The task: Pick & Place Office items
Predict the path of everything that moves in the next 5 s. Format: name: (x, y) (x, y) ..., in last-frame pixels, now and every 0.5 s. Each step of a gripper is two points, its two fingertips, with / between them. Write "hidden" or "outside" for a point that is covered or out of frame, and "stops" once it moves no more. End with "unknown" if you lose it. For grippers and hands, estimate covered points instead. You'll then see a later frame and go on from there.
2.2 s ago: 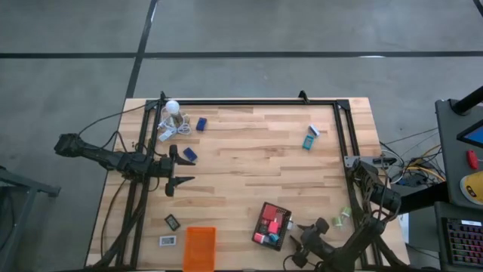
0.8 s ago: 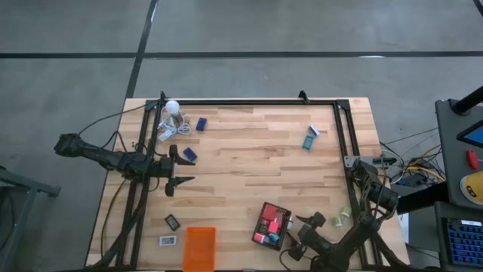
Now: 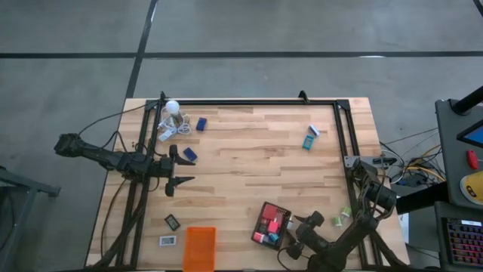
small white sharpener: (290, 224) (291, 224) (291, 224) (290, 226) (290, 228) (287, 229) (282, 230) (280, 227) (280, 223) stops
robot's right gripper: (284, 228)/(293, 216) (286, 226)/(291, 218) (285, 226)/(291, 219) (286, 229)/(291, 222) (287, 231)/(292, 223) (286, 232)/(292, 224) (279, 231)/(285, 223) (275, 226)/(281, 218) stops

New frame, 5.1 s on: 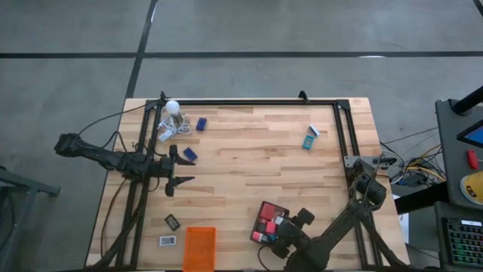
robot's right gripper: (277, 224)/(283, 217) (277, 224)/(283, 217) (276, 225)/(284, 215) (276, 225)/(284, 214) (273, 224)/(281, 214) (283, 233)/(293, 223) (308, 230)/(320, 223) (329, 224)/(341, 221) (333, 228)/(345, 225) (332, 225)/(344, 222) (331, 225)/(343, 222)

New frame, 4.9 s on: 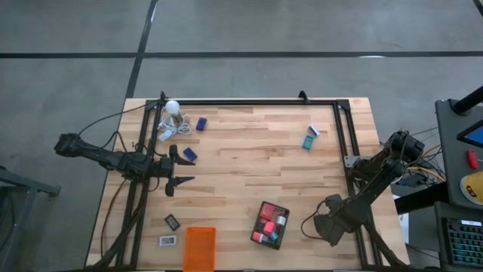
light green sharpener: hidden hidden hidden hidden hidden hidden hidden (288, 207) (280, 209) (274, 212) (273, 214)
robot's right gripper: (331, 225)/(343, 222) (331, 226)/(341, 224) (333, 226)/(339, 225) (332, 229)/(338, 227) (331, 225)/(338, 223) (316, 212)/(322, 209) (297, 207)/(301, 201) (282, 210)/(285, 203) (276, 212)/(278, 205) (271, 219)/(273, 212) (270, 219)/(272, 212)

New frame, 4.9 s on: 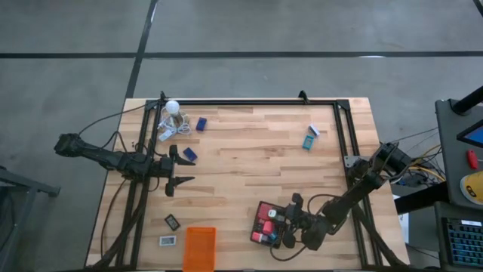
robot's right gripper: (270, 219)/(272, 212) (270, 219)/(272, 211) (270, 219)/(273, 211) (270, 220)/(273, 210) (269, 216)/(273, 207) (271, 212)/(275, 202) (283, 198)/(287, 190) (294, 202)/(299, 199) (317, 205)/(328, 204) (334, 213)/(346, 213) (343, 216)/(354, 216)

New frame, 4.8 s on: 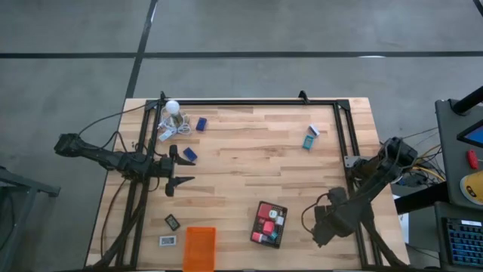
robot's right gripper: (338, 212)/(350, 211) (341, 216)/(353, 215) (340, 216)/(351, 215) (337, 218)/(348, 217) (336, 219)/(346, 218) (339, 210)/(349, 210) (337, 210)/(348, 210) (339, 210)/(346, 210) (337, 213)/(344, 212) (335, 212)/(343, 211) (321, 207)/(329, 206)

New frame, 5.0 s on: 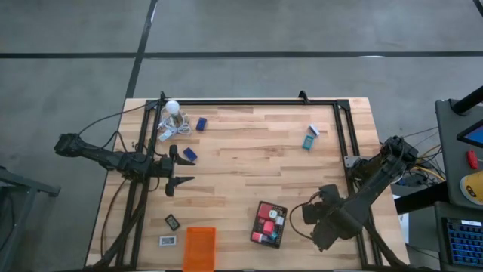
light green sharpener: hidden (300, 199) (286, 207) (273, 222) (275, 231) (277, 230) (277, 230) (277, 230) (276, 231) (275, 233) (274, 235)
robot's right gripper: (321, 207)/(329, 206) (301, 199)/(308, 196) (278, 210)/(282, 204) (270, 224)/(273, 219) (273, 235)/(275, 229) (273, 234)/(276, 228) (273, 233)/(276, 228) (273, 233)/(276, 228) (273, 234)/(277, 227) (272, 235)/(277, 227) (272, 245)/(276, 236)

